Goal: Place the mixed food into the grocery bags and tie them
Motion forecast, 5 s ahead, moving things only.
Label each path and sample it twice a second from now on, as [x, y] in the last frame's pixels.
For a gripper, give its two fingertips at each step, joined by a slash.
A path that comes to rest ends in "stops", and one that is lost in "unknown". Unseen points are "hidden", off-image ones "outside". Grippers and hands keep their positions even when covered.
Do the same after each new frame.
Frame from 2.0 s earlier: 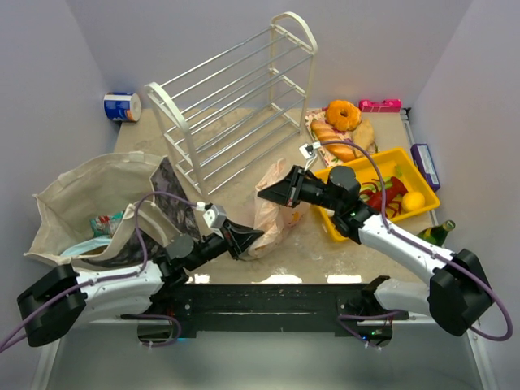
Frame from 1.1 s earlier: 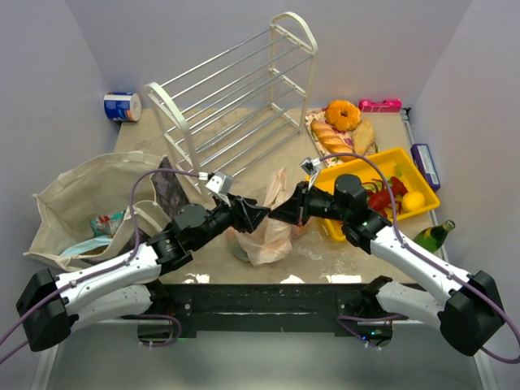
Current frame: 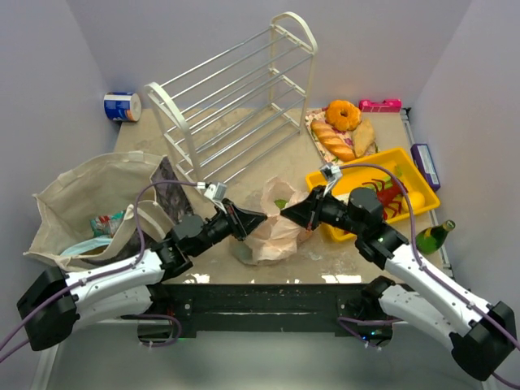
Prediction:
robot's left gripper: [266, 215]/[266, 215] [266, 225]/[267, 226] [270, 191]/[287, 196] [277, 200]/[277, 200] [280, 218]/[280, 218] [276, 218]/[280, 221] [268, 200]/[280, 208] [270, 207]/[281, 213] [263, 220]/[277, 231] [257, 206]/[269, 223] [280, 210]/[284, 230]
robot's right gripper: [282, 211]/[282, 211] [288, 205]/[288, 204] [288, 207]/[288, 207] [292, 208]/[294, 207] [293, 207]/[295, 206] [288, 212]/[288, 212] [287, 216]/[287, 216] [289, 217]/[289, 217] stops

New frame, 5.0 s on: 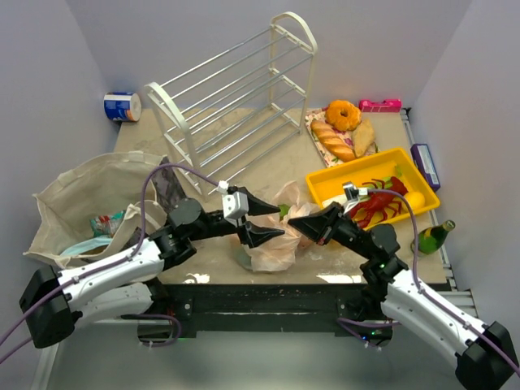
peach plastic bag: [273, 231] [274, 231] [275, 231] [275, 231] [275, 231] [275, 232] [275, 229] [273, 226] [271, 222] stops
robot's left gripper: [280, 210]/[284, 230] [283, 209]/[285, 225] [285, 213]/[285, 223] [283, 218]/[283, 225] [285, 221]/[285, 226] [287, 228]/[287, 228] [284, 222]/[284, 222] [282, 213]/[282, 213] [276, 199]/[276, 199] [269, 196]/[269, 196] [265, 194]/[265, 194]
robot's right gripper: [289, 220]/[289, 220] [291, 221]/[291, 221] [291, 222]/[291, 222] [292, 222]/[292, 222] [291, 223]/[291, 223] [291, 223]/[291, 223] [292, 221]/[292, 221] [296, 229]/[305, 219] [288, 245]/[298, 237] [277, 256]/[288, 245] [278, 260]/[288, 249]

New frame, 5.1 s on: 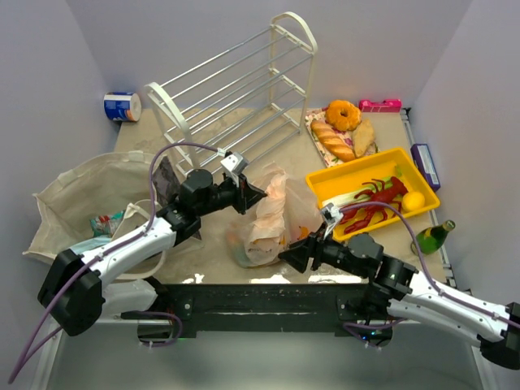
robot's left gripper: [265, 194]/[265, 194] [265, 194]/[265, 194] [265, 194]/[265, 194] [264, 193]/[264, 193] [256, 186]/[256, 186] [249, 186]/[249, 186] [240, 166]/[240, 166] [258, 183]/[263, 188] [245, 177]/[261, 194] [234, 184]/[254, 196] [230, 183]/[251, 187]
robot's right gripper: [278, 255]/[288, 246] [273, 238]/[284, 232] [270, 236]/[279, 232] [270, 233]/[278, 230] [284, 225]/[285, 225] [291, 226]/[291, 226] [305, 228]/[305, 228] [298, 232]/[312, 228] [295, 217]/[320, 209] [261, 202]/[289, 195] [265, 203]/[281, 200]

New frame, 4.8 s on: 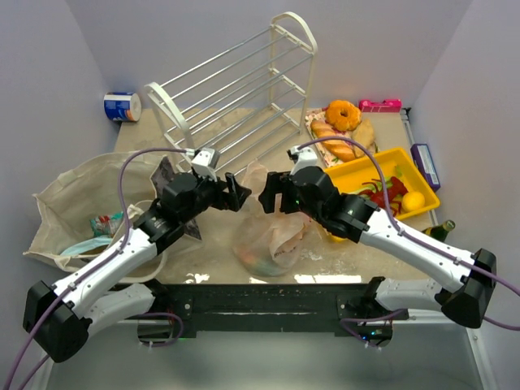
robot's left gripper: [228, 184]/[249, 190] [240, 193]/[253, 195] [240, 188]/[254, 197] [264, 200]/[270, 213] [266, 196]/[269, 207] [267, 203]/[271, 212] [269, 207]/[272, 214] [275, 213]/[276, 216] [275, 213]/[275, 213] stops
robot's right gripper: [260, 197]/[285, 192] [274, 209]/[278, 209] [275, 211]/[275, 211] [276, 215]/[277, 215] [277, 216]/[277, 216] [278, 217]/[278, 217] [278, 217]/[279, 217] [278, 218]/[278, 218] [270, 219]/[282, 212] [296, 219]/[315, 208] [310, 254]/[322, 251]

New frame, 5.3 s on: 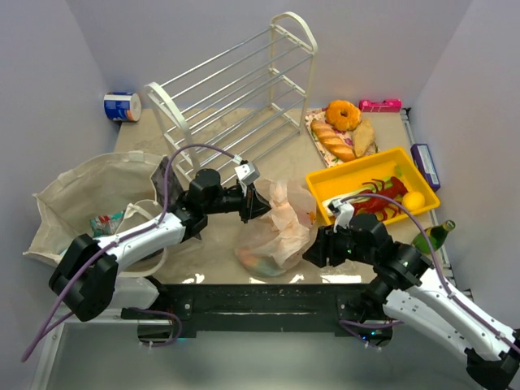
peach plastic bag: [276, 227] [276, 226] [277, 227] [279, 229] [281, 229] [281, 228] [280, 227] [280, 228] [282, 226] [276, 217] [269, 209]
robot's left gripper: [274, 209]/[274, 209] [274, 208]/[274, 208] [272, 204]/[272, 204] [262, 195]/[262, 195] [255, 191]/[255, 191] [243, 182]/[243, 182] [241, 180]/[241, 180] [243, 182]/[243, 182] [239, 183]/[239, 183] [221, 179]/[221, 179] [207, 181]/[207, 181]
robot's right gripper: [303, 255]/[314, 251] [292, 242]/[300, 238] [297, 233]/[298, 233] [308, 228]/[308, 228] [313, 226]/[313, 226] [315, 223]/[316, 223] [305, 220]/[306, 220] [298, 219]/[304, 217] [316, 207]/[317, 207] [317, 200]/[317, 200] [327, 198]/[327, 198]

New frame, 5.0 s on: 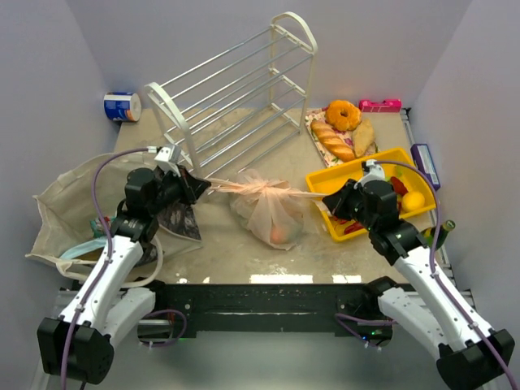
peach plastic bag: [269, 208] [268, 207] [269, 219] [268, 220] [268, 219] [267, 219] [267, 220] [272, 212] [279, 195] [295, 175] [312, 167]
beige canvas tote bag: [112, 217] [112, 217] [112, 217] [112, 217] [112, 217] [112, 217] [112, 217] [113, 216] [132, 219] [174, 219] [209, 215]
robot's left gripper: [207, 181]/[207, 181] [201, 186]/[201, 186] [199, 188]/[199, 188] [179, 162]/[205, 173] [128, 134]/[165, 137] [114, 162]/[150, 159] [110, 163]/[145, 157] [147, 190]/[174, 189] [192, 196]/[193, 196] [255, 208]/[255, 208] [254, 173]/[276, 190]
robot's right gripper: [327, 198]/[327, 198] [332, 198]/[332, 198] [335, 202]/[335, 202] [334, 190]/[359, 195] [264, 201]/[287, 186] [250, 220]/[271, 200] [260, 216]/[274, 203] [274, 202]/[275, 202] [289, 186]/[289, 186] [306, 165]/[306, 165] [314, 155]/[314, 154]

